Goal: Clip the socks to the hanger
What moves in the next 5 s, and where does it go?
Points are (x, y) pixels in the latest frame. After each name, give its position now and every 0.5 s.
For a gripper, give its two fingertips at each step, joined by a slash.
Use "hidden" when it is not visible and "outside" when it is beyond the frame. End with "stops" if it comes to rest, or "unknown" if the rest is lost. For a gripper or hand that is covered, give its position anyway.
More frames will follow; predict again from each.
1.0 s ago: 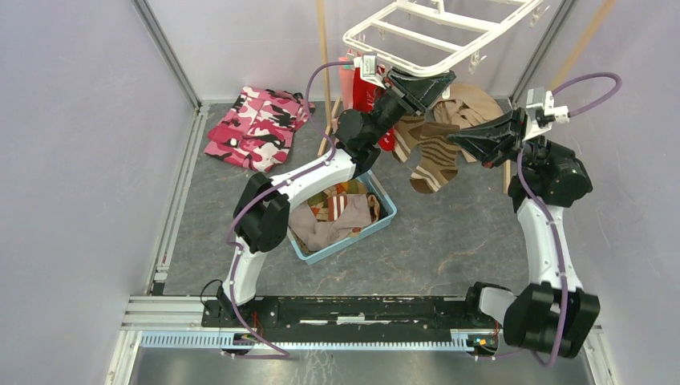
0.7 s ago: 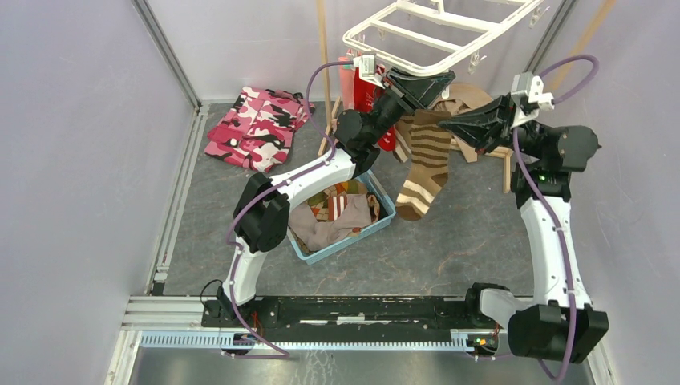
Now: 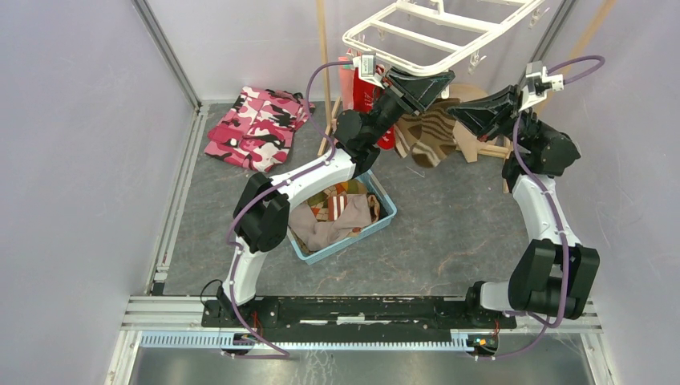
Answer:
red patterned sock: (372, 106) (372, 106) (372, 106) (372, 106) (372, 104) (378, 103) (379, 106) stops
robot's left gripper: (452, 71)/(452, 72) (451, 70)/(451, 72) (451, 70)/(451, 72) (451, 70)/(452, 72) (455, 68)/(455, 70) (457, 73)/(458, 74) (457, 73)/(459, 77) (441, 83)/(450, 87) (434, 86)/(444, 89) (426, 105)/(437, 111) (375, 164)/(389, 183)
robot's right gripper: (448, 105)/(448, 105) (450, 110)/(450, 110) (452, 107)/(452, 107) (455, 105)/(455, 105) (457, 98)/(457, 98) (458, 97)/(458, 97) (459, 100)/(459, 100) (460, 105)/(460, 105) (455, 116)/(462, 109) (454, 131)/(477, 117) (451, 161)/(478, 151)

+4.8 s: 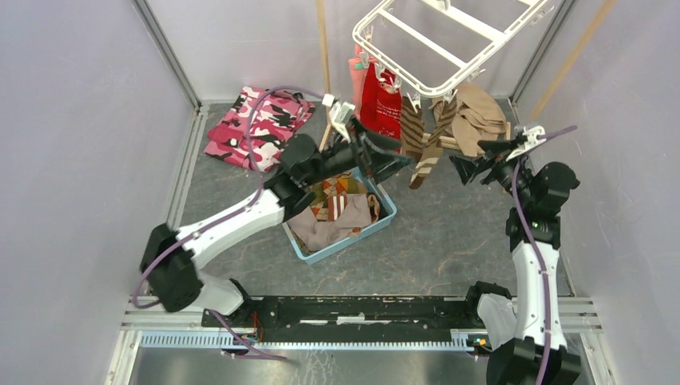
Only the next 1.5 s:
robot's left gripper: (402, 144)/(413, 158) (314, 184)/(335, 196) (285, 184)/(306, 186) (280, 181)/(303, 185)
robot's right gripper: (453, 153)/(479, 141) (442, 183)/(466, 177) (454, 181)/(482, 180) (458, 182)/(486, 183)

